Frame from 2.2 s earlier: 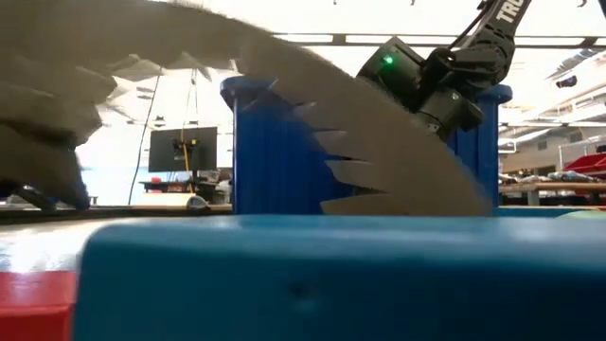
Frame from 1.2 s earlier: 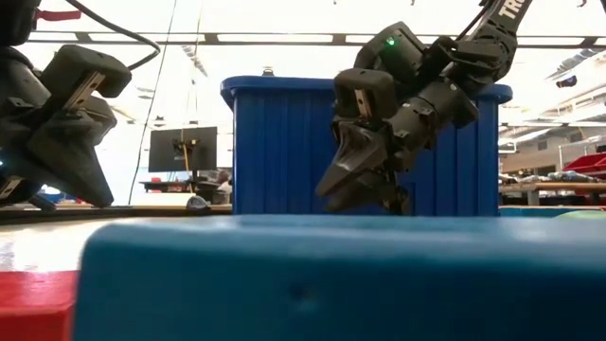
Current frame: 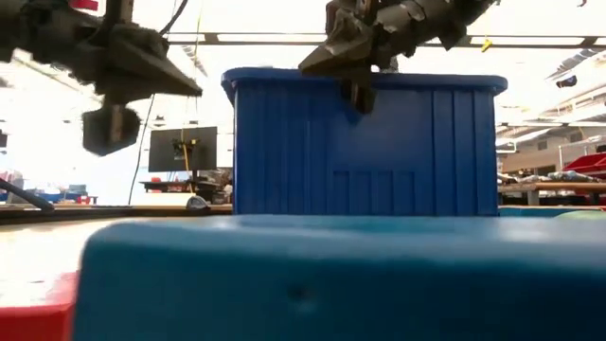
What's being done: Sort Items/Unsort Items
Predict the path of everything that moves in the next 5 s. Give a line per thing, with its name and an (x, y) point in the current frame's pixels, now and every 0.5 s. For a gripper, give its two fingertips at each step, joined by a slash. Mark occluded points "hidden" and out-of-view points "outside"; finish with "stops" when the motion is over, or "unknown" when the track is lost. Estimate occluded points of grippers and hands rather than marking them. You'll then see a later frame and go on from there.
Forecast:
large blue plastic bin: (365, 146) (366, 125) (370, 117) (373, 114) (375, 138) (375, 154) (375, 154) (367, 157) (362, 158) (359, 159) (357, 159)
robot's left gripper: (203, 87)/(203, 87) (263, 36)/(263, 36) (280, 38)/(280, 38) (278, 38)/(278, 38) (270, 39)/(270, 39) (265, 38)/(265, 38) (263, 86)/(263, 86) (255, 116)/(255, 116) (235, 114)/(235, 114) (264, 118)/(264, 118) (253, 137)/(253, 137)
robot's right gripper: (303, 64)/(303, 64) (311, 31)/(311, 31) (318, 12)/(318, 13) outside/(325, 5) outside outside (390, 48)/(391, 52) (386, 44)/(387, 44) (389, 44)/(389, 45) (391, 53)/(391, 54) (430, 34)/(430, 38)

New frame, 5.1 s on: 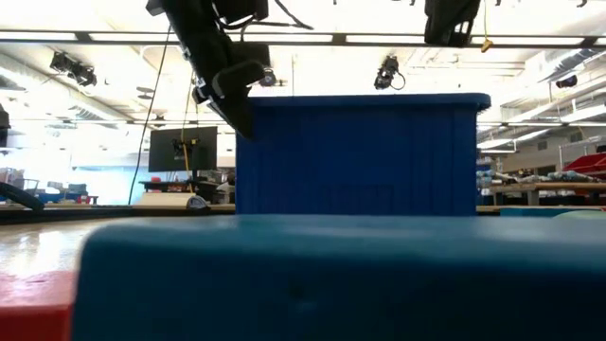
robot's left gripper: (250, 137)/(250, 137) (262, 121)/(262, 121) (277, 108)/(277, 108) (276, 108)/(276, 108) (276, 108)/(276, 108) (276, 108)/(277, 108) (277, 107)/(277, 107) (277, 107)/(277, 107) (286, 67)/(286, 67) (275, 60)/(275, 60) (269, 69)/(269, 69)
robot's right gripper: (440, 26)/(438, 33) (449, 77)/(452, 92) (422, 140)/(443, 157) (405, 182)/(447, 202) (405, 203)/(448, 220) (414, 225)/(454, 237) (423, 213)/(434, 217) (400, 164)/(415, 170) (338, 48)/(342, 51) (317, 57)/(332, 69) (308, 112)/(332, 122)

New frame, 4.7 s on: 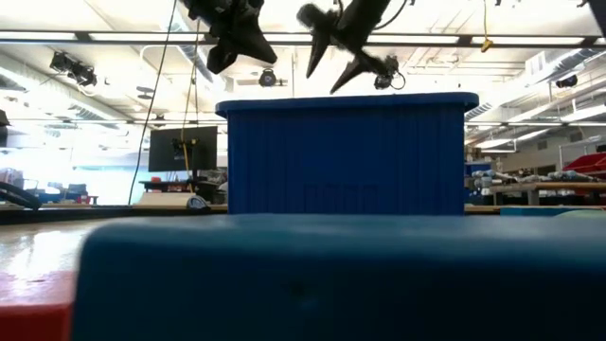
robot's left gripper: (275, 61)/(275, 61) (264, 74)/(265, 73) (263, 77)/(264, 76) (262, 80)/(262, 79) (262, 80)/(262, 80) (267, 80)/(267, 80) (258, 99)/(259, 99) stops
robot's right gripper: (308, 79)/(330, 95) (318, 118)/(331, 122) (331, 121)/(332, 122) (328, 119)/(333, 121) (310, 50)/(325, 63) (296, 72)/(297, 74) (309, 98)/(309, 98) (350, 57)/(351, 60) (365, 58)/(367, 75) (367, 114)/(368, 119) (369, 130)/(371, 133)

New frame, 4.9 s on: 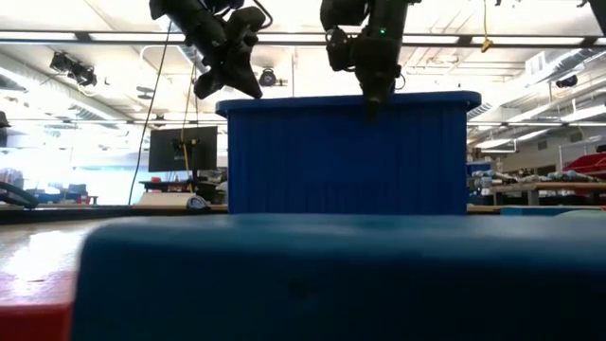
large blue plastic bin: (347, 157) (347, 157) (347, 158) (347, 158) (341, 158) (330, 159) stops
robot's left gripper: (260, 97)/(260, 97) (260, 97)/(261, 96) (262, 95)/(263, 95) (273, 86)/(273, 85) (273, 86)/(273, 85) (273, 86)/(273, 86) (273, 86)/(273, 86) (272, 86)/(273, 86) (272, 86)/(273, 86) (275, 79)/(275, 78) (280, 61)/(280, 61)
robot's right gripper: (368, 123)/(369, 126) (374, 142)/(374, 144) (372, 141)/(372, 139) (367, 136)/(367, 134) (365, 136)/(364, 134) (361, 143)/(360, 140) (358, 115)/(361, 114) (346, 85)/(351, 93) (341, 92)/(342, 93) (350, 68)/(350, 68) (336, 65)/(336, 65)

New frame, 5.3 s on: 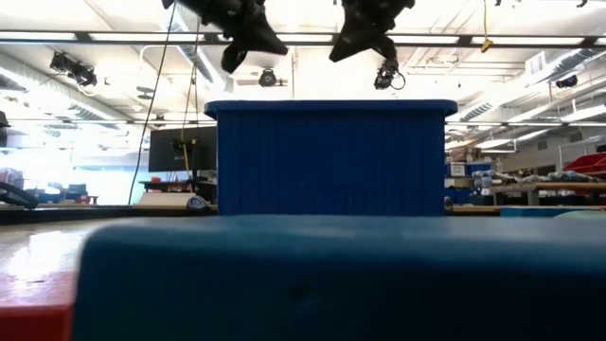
robot's left gripper: (287, 52)/(287, 51) (301, 26)/(301, 26) (298, 56)/(298, 55) (285, 64)/(285, 64) (279, 69)/(279, 69) (240, 68)/(240, 67) (200, 51)/(200, 51) (177, 33)/(177, 33) (153, 12)/(153, 11) outside outside
robot's right gripper: (334, 59)/(334, 59) (352, 44)/(352, 44) (353, 43)/(353, 43) (350, 30)/(350, 30) (352, 18)/(352, 18) (366, 32)/(366, 32) (365, 29)/(365, 29) (365, 24)/(365, 25) (369, 0)/(369, 3) outside outside

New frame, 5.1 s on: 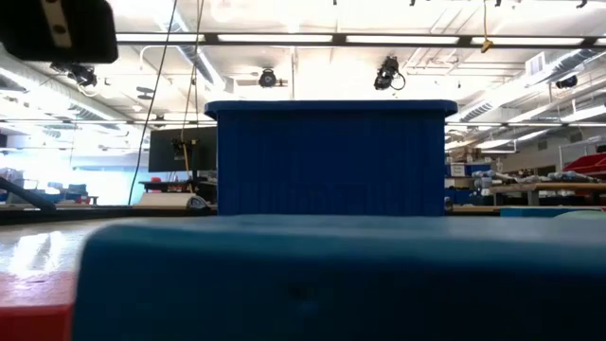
robot's left gripper: outside outside outside outside outside outside outside (38, 49)/(37, 49) outside outside (152, 89)/(152, 88)

